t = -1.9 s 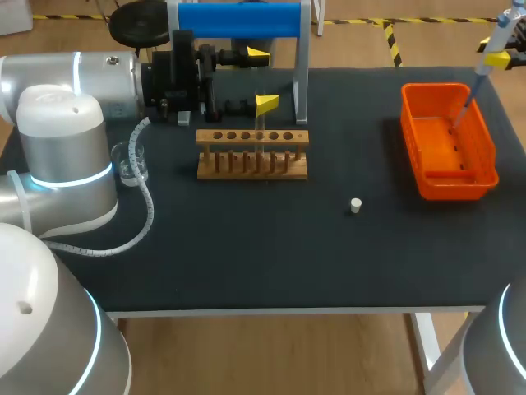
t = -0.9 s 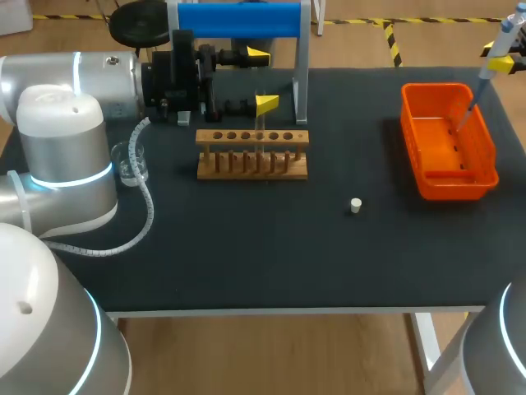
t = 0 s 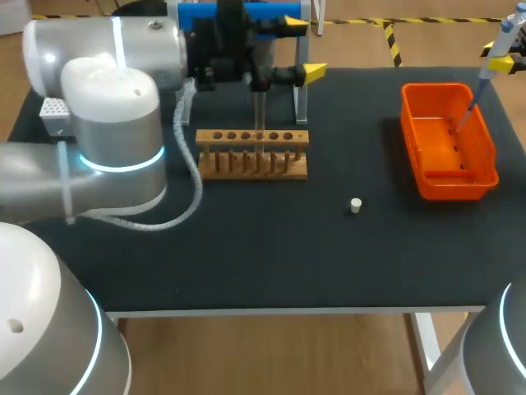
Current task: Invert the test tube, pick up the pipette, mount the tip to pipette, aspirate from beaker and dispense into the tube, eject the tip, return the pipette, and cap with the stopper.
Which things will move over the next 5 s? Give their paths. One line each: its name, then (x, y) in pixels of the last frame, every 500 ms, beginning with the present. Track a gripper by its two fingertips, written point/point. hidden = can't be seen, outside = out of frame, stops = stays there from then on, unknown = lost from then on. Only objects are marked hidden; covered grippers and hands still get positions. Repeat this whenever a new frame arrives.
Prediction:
robot's left gripper: (308, 30)/(323, 65) (371, 4)/(388, 38) outside/(435, 23) (436, 8)/(438, 11) (445, 5)/(445, 5) outside (497, 3)/(497, 3) (511, 7)/(511, 7) (514, 10)/(514, 10) (517, 14)/(517, 14) (517, 18)/(517, 18)

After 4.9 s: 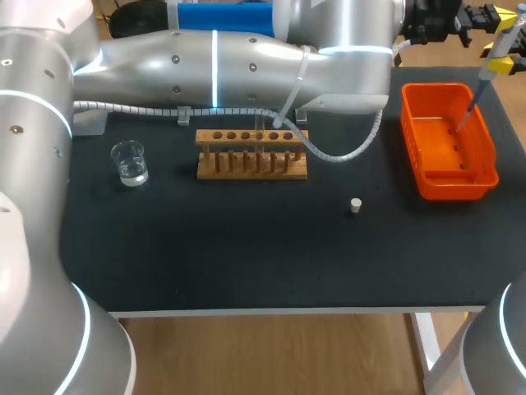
clear pipette tip: (464, 120) (464, 123) (455, 144) (449, 156) stops
robot's left gripper: (517, 17)/(517, 17) (515, 21)/(515, 21) (511, 29)/(511, 29) (508, 6)/(508, 6) outside outside outside/(434, 27) (376, 45)/(385, 80) (332, 66)/(345, 101) (305, 68)/(319, 102) (295, 72)/(310, 105)

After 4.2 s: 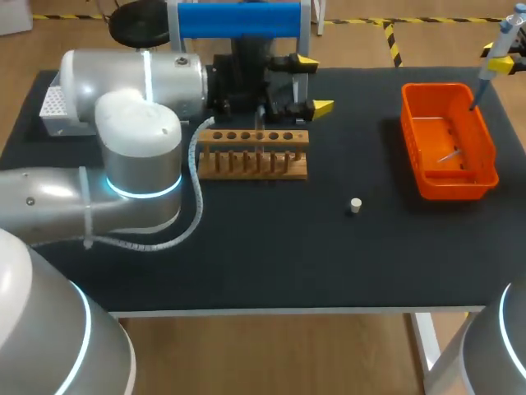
grey and blue pipette: (500, 52) (500, 52) (500, 52) (499, 52) (498, 53) (473, 69) (420, 86) (380, 95) (352, 101) (326, 105) (310, 105)
robot's left gripper: (319, 68)/(332, 102) (301, 70)/(315, 104) (293, 75)/(308, 106) stops
robot's right gripper: (486, 62)/(481, 53) (486, 62)/(481, 53) (486, 62)/(481, 53) (486, 62)/(481, 53) (485, 64)/(480, 56) (459, 82)/(452, 73) (404, 101)/(399, 92) (364, 109)/(359, 100) (332, 117)/(328, 108) (310, 120)/(306, 111) (296, 120)/(292, 112)

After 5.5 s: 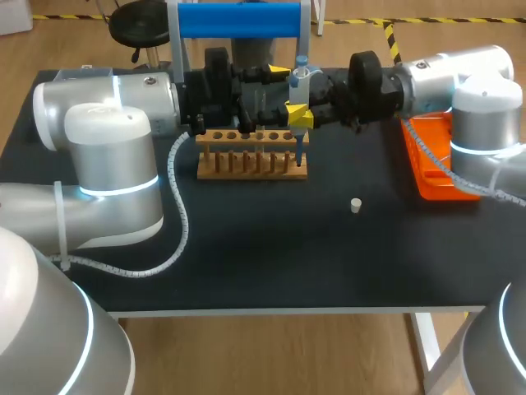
robot's left gripper: (291, 75)/(306, 105) (291, 75)/(306, 105) (293, 79)/(304, 101) (297, 86)/(300, 94) stops
robot's right gripper: (286, 119)/(283, 110) (282, 116)/(278, 107) (279, 116)/(276, 108) (278, 116)/(275, 107) (281, 122)/(273, 102) (313, 120)/(303, 90) (327, 90)/(326, 63) (307, 57)/(312, 31) (292, 45)/(298, 19) (276, 43)/(282, 17) (267, 40)/(275, 16)

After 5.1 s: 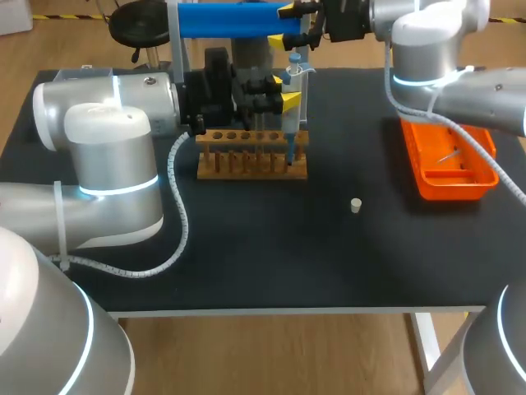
grey and blue pipette: (292, 102) (292, 102) (292, 102) (279, 102) (240, 100) (201, 82) (183, 56) (184, 41) (192, 31) (197, 30) (201, 30)
robot's left gripper: (296, 86)/(300, 94) (296, 86)/(300, 94) (296, 86)/(300, 94) (289, 85)/(294, 93) (242, 87)/(248, 94) (198, 66)/(204, 73) (181, 39)/(187, 45) (186, 22)/(193, 27) (192, 13)/(201, 17) (195, 12)/(205, 15) (196, 12)/(207, 14)

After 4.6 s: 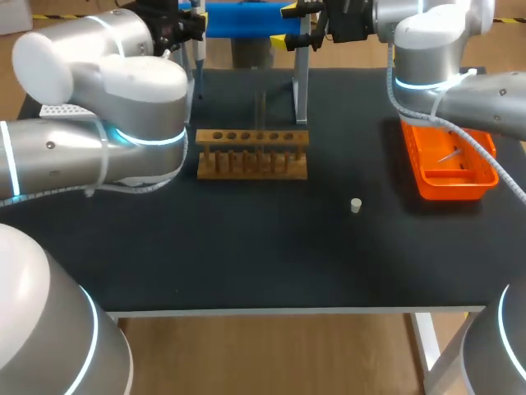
grey and blue pipette: (198, 30) (202, 30) (206, 29) (210, 28) hidden hidden hidden hidden hidden hidden hidden
robot's left gripper: (195, 13)/(205, 16) (195, 11)/(206, 12) (195, 8)/(206, 9) (194, 8)/(204, 9) (196, 9)/(207, 10) (196, 14)/(206, 15) (196, 21)/(206, 21) (196, 20)/(206, 20) (199, 22)/(209, 22) (190, 22)/(220, 22) (195, 25)/(233, 26)

